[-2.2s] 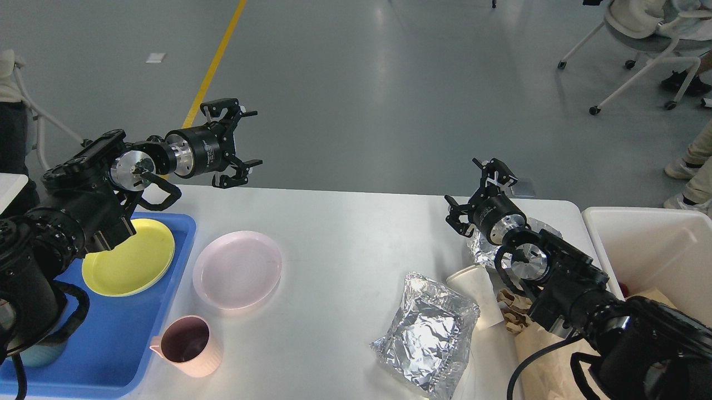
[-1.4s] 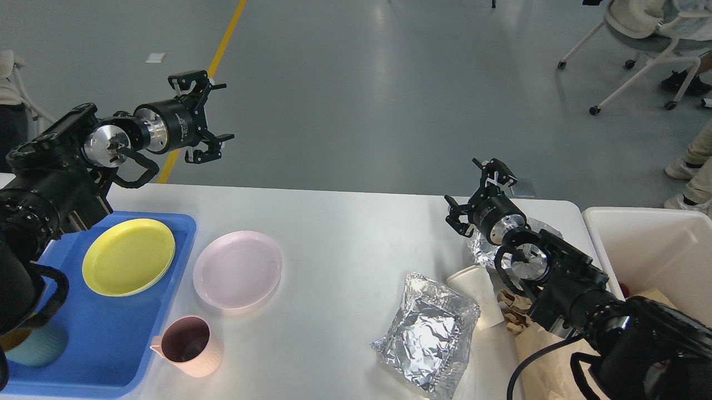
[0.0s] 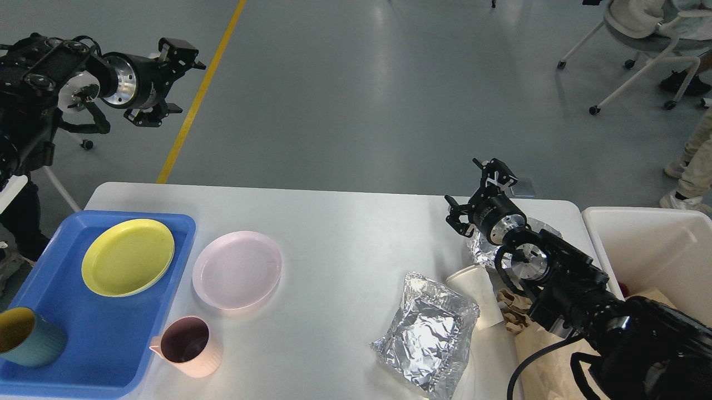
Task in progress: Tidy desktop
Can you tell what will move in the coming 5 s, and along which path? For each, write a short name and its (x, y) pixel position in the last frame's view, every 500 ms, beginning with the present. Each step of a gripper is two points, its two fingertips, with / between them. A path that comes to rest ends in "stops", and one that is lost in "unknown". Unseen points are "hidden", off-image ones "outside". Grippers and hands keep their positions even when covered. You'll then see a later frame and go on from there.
robot's left gripper: (196, 68)/(176, 108) (174, 5)/(138, 40) (218, 28)/(171, 44) (236, 46)/(185, 52) (250, 98)/(195, 98) (261, 183)/(211, 182) (259, 234)/(210, 236) (302, 268)/(255, 270) (313, 249)/(266, 248) (319, 236)/(273, 236) (320, 232)/(273, 231)

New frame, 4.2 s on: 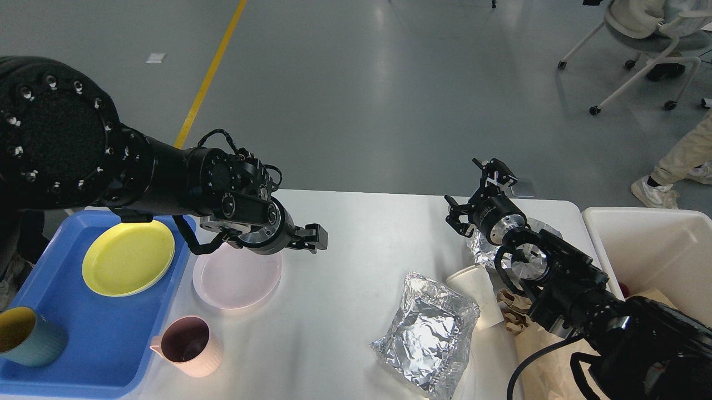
pink mug: (189, 346) (189, 346) (189, 346) (189, 346) (189, 346) (189, 346) (189, 346) (189, 346) (191, 351) (194, 363) (181, 379)
robot's left gripper: (311, 243)/(264, 243) (318, 227)/(271, 226) (319, 270)/(272, 267) (281, 320)/(229, 314) (266, 313)/(218, 307) (248, 337)/(198, 329) (236, 339)/(187, 331) (236, 336)/(189, 330) (233, 344)/(199, 340) (215, 370)/(212, 369) (208, 380)/(208, 380)

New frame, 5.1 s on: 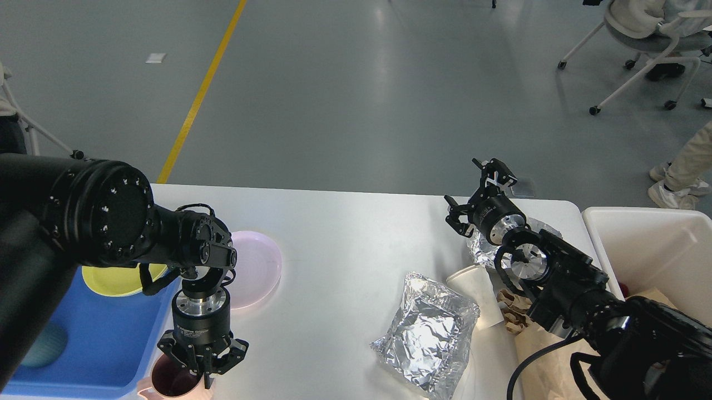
pink mug: (178, 382) (155, 337) (117, 321) (98, 332) (101, 354) (91, 358) stops
robot's left gripper: (207, 380)/(207, 380) (193, 313)/(193, 313) (156, 309)/(156, 309) (124, 328)/(124, 328) (130, 350)/(130, 350) (120, 358)/(117, 358) (145, 347)/(94, 347) (146, 319)/(91, 318) (163, 218)/(103, 214) (211, 153)/(152, 143) (281, 177)/(228, 163)

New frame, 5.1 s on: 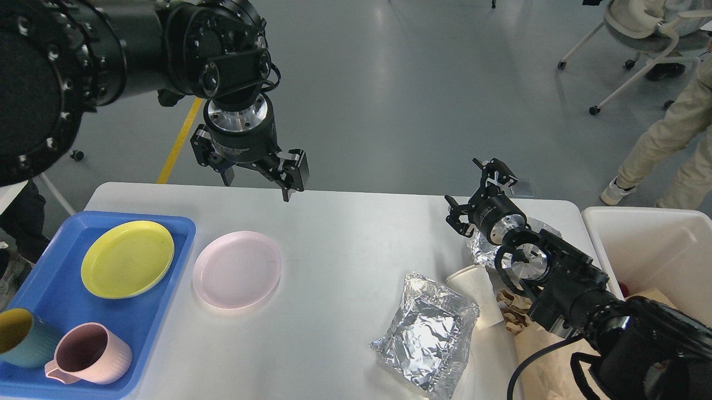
pink plate: (237, 270) (237, 270) (237, 270) (237, 270) (237, 270) (237, 270) (236, 279) (233, 294) (230, 306) (224, 310) (208, 295)
robot's left gripper: (286, 188)/(234, 174) (289, 253)/(242, 241) (290, 255)/(247, 245) (284, 267)/(244, 259) (289, 281)/(250, 273) (292, 287)/(252, 279) (291, 284)/(255, 278) (278, 289)/(266, 287) (273, 312)/(273, 312) (274, 309)/(274, 309) (265, 312)/(265, 312)

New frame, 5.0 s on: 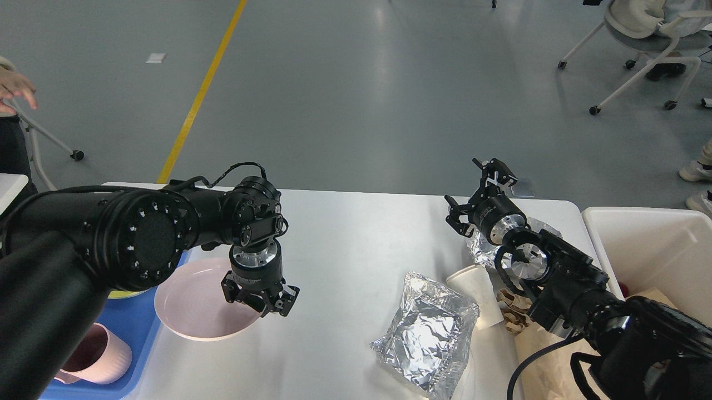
pink plate: (209, 299) (184, 227) (124, 216) (39, 230) (46, 264) (100, 240) (90, 238) (90, 239) (93, 243) (97, 247) (100, 254)
robot's left gripper: (266, 315)/(266, 315) (245, 243)/(245, 243) (200, 225)/(200, 225) (104, 225)/(104, 225) (99, 265)/(99, 265) (155, 243)/(155, 243) (147, 245)/(147, 245) (155, 235)/(155, 235) (163, 246)/(162, 246) (153, 247)/(151, 246) (160, 250)/(143, 247)

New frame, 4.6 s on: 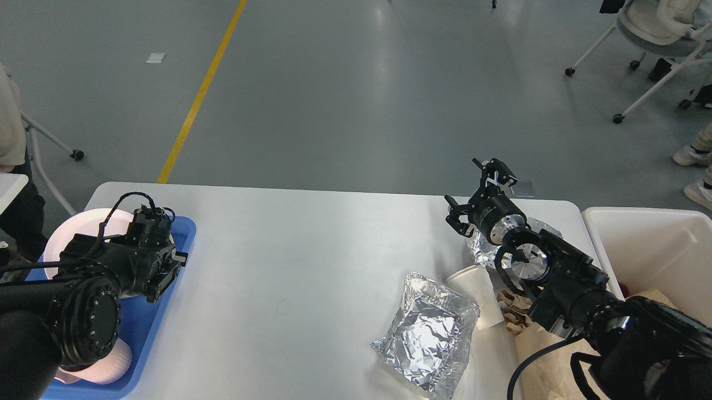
robot's left gripper: (151, 248)/(149, 248) (162, 250)/(143, 246) (176, 242)/(134, 235) (161, 257)/(112, 246) (151, 168)/(94, 156) (137, 68)/(71, 49) outside (175, 7)/(139, 45) (207, 22)/(184, 68) (306, 67)/(289, 113) (314, 142)/(315, 187)

